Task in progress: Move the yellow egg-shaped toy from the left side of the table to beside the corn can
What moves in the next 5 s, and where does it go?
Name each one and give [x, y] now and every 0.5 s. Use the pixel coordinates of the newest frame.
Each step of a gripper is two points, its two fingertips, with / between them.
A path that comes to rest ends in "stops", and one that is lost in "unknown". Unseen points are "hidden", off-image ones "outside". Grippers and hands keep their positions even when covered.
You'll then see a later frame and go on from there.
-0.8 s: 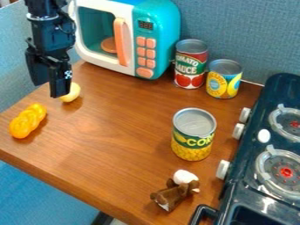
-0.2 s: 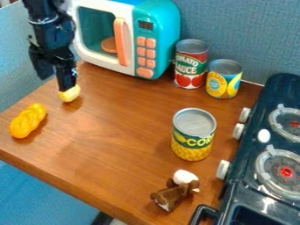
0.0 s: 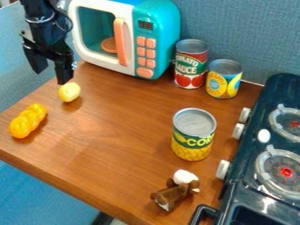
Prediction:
yellow egg-shaped toy: [69, 92] [70, 92] [71, 93] [72, 94] [97, 90] [128, 85] [149, 87] [154, 100] [159, 113] [161, 113] [162, 113]
black robot gripper: [40, 72]/[65, 83] [47, 78]/[71, 87] [53, 88]/[75, 94] [59, 98]/[78, 102] [85, 95]/[104, 99] [117, 89]/[135, 95] [138, 90]/[155, 97] [143, 102]/[159, 110] [148, 114]/[163, 124] [110, 104]/[128, 114] [71, 93]/[93, 105]

